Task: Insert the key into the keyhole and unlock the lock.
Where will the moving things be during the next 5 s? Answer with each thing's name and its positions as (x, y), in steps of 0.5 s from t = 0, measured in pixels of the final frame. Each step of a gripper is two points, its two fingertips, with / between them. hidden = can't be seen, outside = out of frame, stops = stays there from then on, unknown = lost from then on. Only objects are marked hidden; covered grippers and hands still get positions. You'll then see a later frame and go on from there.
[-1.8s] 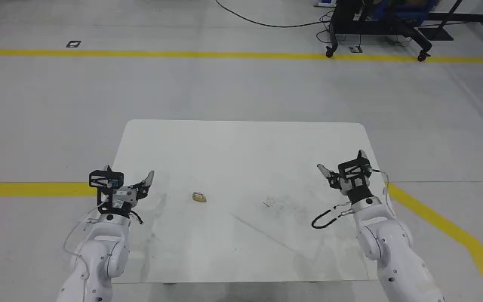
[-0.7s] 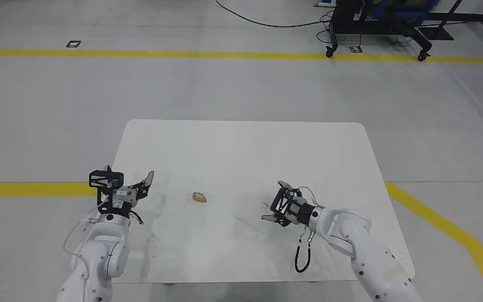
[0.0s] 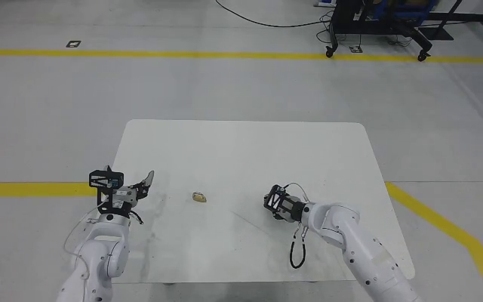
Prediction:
small silver key: (266, 204) (265, 198) (265, 193) (266, 188) (264, 184) (267, 183) (271, 174) (263, 174) (255, 174) (250, 175) (247, 176)
robot's left gripper: (108, 168)/(157, 174) (108, 168)/(157, 174) (127, 150)/(175, 164) (205, 147)/(234, 184) (221, 154)/(241, 194) (212, 144)/(241, 179) (198, 136)/(206, 150) (222, 165)/(229, 189) (235, 174)/(234, 183) (242, 178)/(242, 188) (244, 179)/(244, 185)
robot's right gripper: (264, 202)/(266, 199) (264, 196)/(264, 196) (263, 191)/(263, 190) (265, 186)/(265, 186) (263, 182)/(263, 182) (266, 182)/(266, 182) (271, 167)/(272, 167) (265, 170)/(265, 170) (256, 168)/(256, 168) (252, 167)/(252, 167) (248, 169)/(248, 169)

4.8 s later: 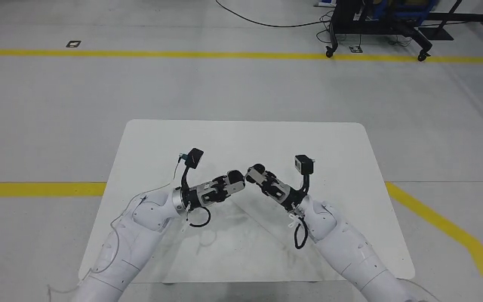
small silver key: (248, 176) (245, 176) (243, 176) (241, 176) (240, 169) (238, 165) (253, 197) (254, 199) (256, 197) (263, 190) (271, 186)
robot's left gripper: (243, 178)/(243, 186) (243, 181)/(243, 181) (241, 177)/(241, 177) (240, 174)/(241, 180) (239, 175)/(239, 176) (233, 168)/(233, 168) (248, 198)/(248, 198) (250, 200)/(250, 200) (249, 201)/(249, 201) (242, 187)/(245, 205) (200, 164)/(214, 204)
robot's right gripper: (248, 169)/(248, 169) (248, 170)/(248, 170) (247, 172)/(247, 171) (243, 174)/(243, 173) (245, 174)/(244, 173) (252, 184)/(250, 169) (265, 210)/(261, 192) (257, 204)/(256, 199) (255, 200)/(255, 200) (283, 182)/(283, 182) (286, 181)/(286, 181)

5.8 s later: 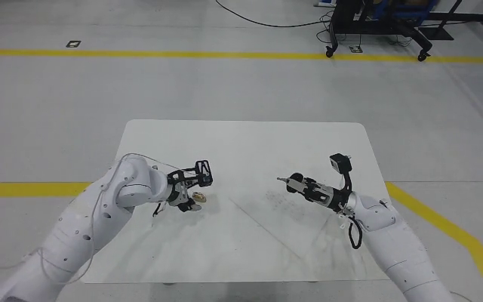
small silver key: (283, 180) (283, 180) (283, 180) (275, 174) (265, 166) (257, 161) (269, 156) (248, 174) (243, 185) (247, 185) (252, 182)
brass padlock: (199, 197) (205, 191) (210, 185) (215, 180) (219, 175) (230, 171) (232, 169) (232, 172) (238, 171) (241, 172) (243, 174)
robot's left gripper: (194, 184)/(200, 213) (199, 200)/(199, 201) (206, 188)/(206, 189) (225, 171)/(225, 172) (222, 158)/(221, 158) (234, 162)/(234, 162) (236, 160)/(236, 160) (238, 168)/(238, 167) (240, 164)/(240, 164) (246, 166)/(246, 166) (249, 172)/(249, 172)
robot's right gripper: (286, 181)/(286, 181) (286, 181)/(286, 181) (286, 181)/(286, 181) (286, 181)/(286, 181) (264, 169)/(264, 169) (261, 163)/(261, 163) (273, 159)/(273, 159) (250, 174)/(251, 174) (248, 181)/(248, 180) (253, 183)/(253, 183) (254, 181)/(254, 181)

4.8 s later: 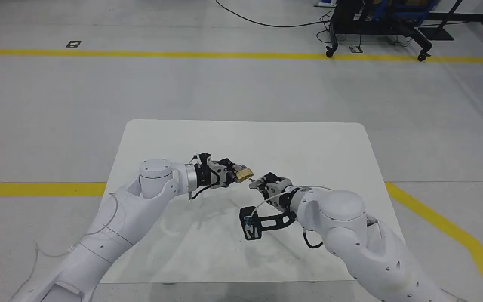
small silver key: (252, 181) (253, 183) (252, 181) (251, 179) (249, 176) (246, 171) (245, 168) stops
brass padlock: (242, 174) (245, 175) (246, 174) (246, 173) (244, 169) (242, 163) (241, 159) stops
robot's left gripper: (247, 169)/(247, 169) (249, 171)/(249, 171) (250, 170)/(250, 170) (252, 170)/(252, 170) (244, 162)/(244, 162) (238, 147)/(238, 147) (244, 152)/(244, 152) (247, 156)/(247, 156) (244, 150)/(244, 150) stops
robot's right gripper: (254, 181)/(254, 181) (254, 182)/(254, 182) (253, 180)/(253, 179) (253, 179)/(253, 179) (260, 198)/(251, 163) (250, 211)/(253, 165) (245, 185)/(245, 185) (246, 173)/(246, 173) (253, 180)/(260, 160) (244, 182)/(247, 165) (245, 174)/(246, 164)

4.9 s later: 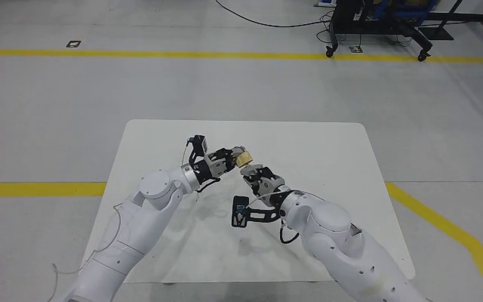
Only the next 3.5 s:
small silver key: (248, 166) (248, 165) (256, 160) (255, 159) (254, 179) (260, 209) (252, 211) (251, 211)
brass padlock: (242, 157) (243, 157) (248, 155) (245, 152) (247, 169) (258, 199) (252, 201) (251, 201)
robot's left gripper: (245, 150)/(245, 150) (246, 151)/(246, 151) (246, 150)/(246, 150) (242, 147)/(242, 147) (241, 149)/(241, 149) (259, 191)/(260, 190) (239, 194)/(262, 187) (215, 137)/(240, 134)
robot's right gripper: (245, 176)/(246, 164) (249, 167)/(249, 163) (259, 157)/(259, 157) (259, 156)/(260, 155) (302, 165)/(332, 133) (331, 165)/(367, 136) stops

